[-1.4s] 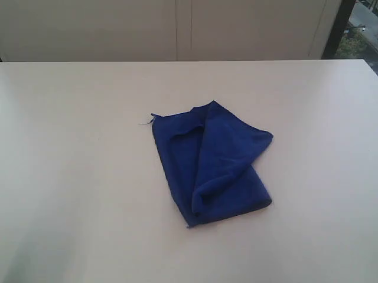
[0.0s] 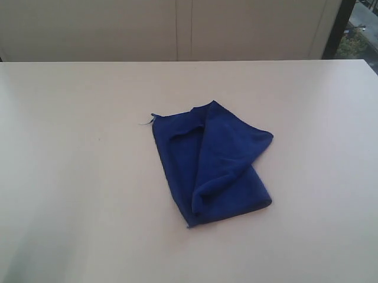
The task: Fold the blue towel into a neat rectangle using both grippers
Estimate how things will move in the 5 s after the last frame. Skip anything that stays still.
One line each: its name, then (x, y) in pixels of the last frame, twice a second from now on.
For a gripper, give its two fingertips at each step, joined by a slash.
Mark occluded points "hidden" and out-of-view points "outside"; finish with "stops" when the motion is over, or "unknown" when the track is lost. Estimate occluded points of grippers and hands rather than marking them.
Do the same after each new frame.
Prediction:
robot's right gripper: outside outside (341, 129)/(341, 129) (230, 110)/(230, 110) (196, 116)/(205, 129) (190, 120)/(198, 132) (196, 123)/(196, 124) (200, 108)/(201, 108) (225, 118)/(225, 119) (225, 118)/(226, 118) (226, 122)/(226, 122)

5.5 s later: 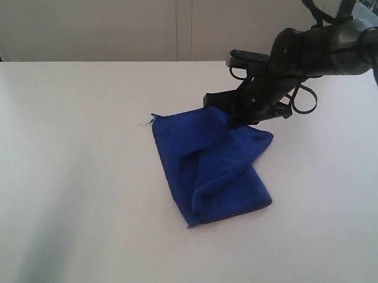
blue towel: (211, 163) (211, 163) (211, 163) (211, 163) (211, 163) (210, 163) (206, 159) (194, 146) (186, 154) (185, 188) (189, 202)
robot's left gripper: outside outside (106, 115)/(108, 115) (143, 114)/(156, 115) (149, 118)/(165, 119) (159, 120)/(161, 120) (140, 106)/(142, 106) (73, 69)/(75, 69) outside outside (49, 114)/(52, 114)
robot's right gripper: (229, 125)/(229, 125) (231, 129)/(231, 129) (233, 129)/(234, 129) (233, 133)/(234, 133) (233, 132)/(233, 132) (233, 130)/(233, 130) (238, 108)/(239, 108) (307, 79)/(308, 79) outside outside (331, 96)/(331, 96)

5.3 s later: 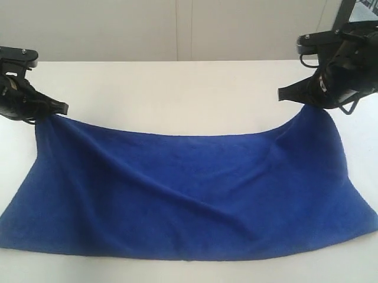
blue towel: (189, 190) (189, 189) (181, 161) (180, 166) stops
robot's left gripper: (42, 111)/(45, 111) (43, 119)/(46, 119) (39, 102)/(41, 102) (40, 107)/(54, 107) (17, 94)/(40, 96) (29, 140)/(31, 140) (39, 155)/(41, 155) (39, 155)/(41, 155) (27, 160)/(29, 160) (25, 196)/(27, 197) (24, 203)/(27, 204)
robot's right gripper: (318, 101)/(318, 101) (327, 108)/(327, 108) (328, 97)/(328, 97) (316, 113)/(327, 113) (334, 90)/(337, 90) (313, 104)/(313, 104) (313, 114)/(313, 114) (317, 110)/(317, 110) (343, 97)/(343, 97) (332, 149)/(332, 149) (329, 164)/(329, 164)

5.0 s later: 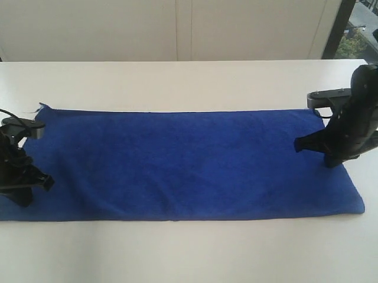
blue towel: (180, 166) (179, 166) (179, 166) (181, 167) (185, 169) (185, 169) (185, 169) (185, 169) (185, 169) (198, 170) (215, 170)
robot's left gripper: (24, 203)/(27, 204) (21, 205)/(23, 206) (22, 190)/(24, 190) (22, 169)/(24, 170) (21, 170)/(24, 170) (18, 164)/(20, 164) outside outside outside outside outside
robot's right gripper: (329, 164)/(329, 164) (333, 167)/(333, 167) (353, 178)/(353, 178) (350, 211)/(350, 211) (363, 219)/(363, 219) (361, 203)/(361, 203) (357, 160)/(357, 160) (339, 158)/(357, 159) (333, 157)/(353, 159) (333, 162)/(347, 164) (356, 165)/(357, 165)

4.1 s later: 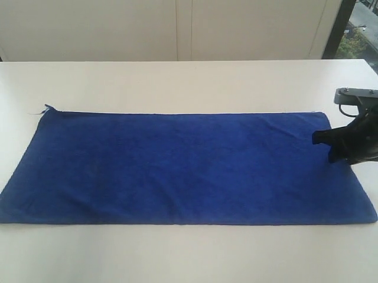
blue towel: (185, 169) (202, 170) (219, 170) (233, 171) (207, 167) (180, 163) (160, 164) (149, 170) stops
robot's right gripper: (330, 161)/(350, 163) (339, 164)/(343, 164) (370, 165)/(371, 165) outside (369, 114)/(370, 114) (250, 55)/(251, 55) (131, 66)/(132, 66) (75, 153)/(76, 153) (60, 132)/(85, 122) (176, 103)/(177, 103) (211, 119)/(211, 119)

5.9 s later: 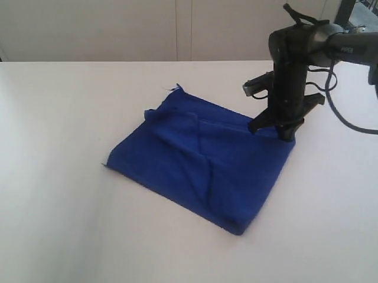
blue towel: (205, 156) (210, 176) (208, 186) stops
robot's right gripper: (285, 145)/(285, 145) (294, 207)/(295, 206) (280, 227)/(281, 227) (282, 175)/(282, 175) (287, 184)/(287, 184) (293, 187)/(293, 187) (293, 211)/(293, 211) (305, 226)/(305, 226) (291, 195)/(291, 194) (285, 205)/(286, 205) (289, 209)/(289, 209)

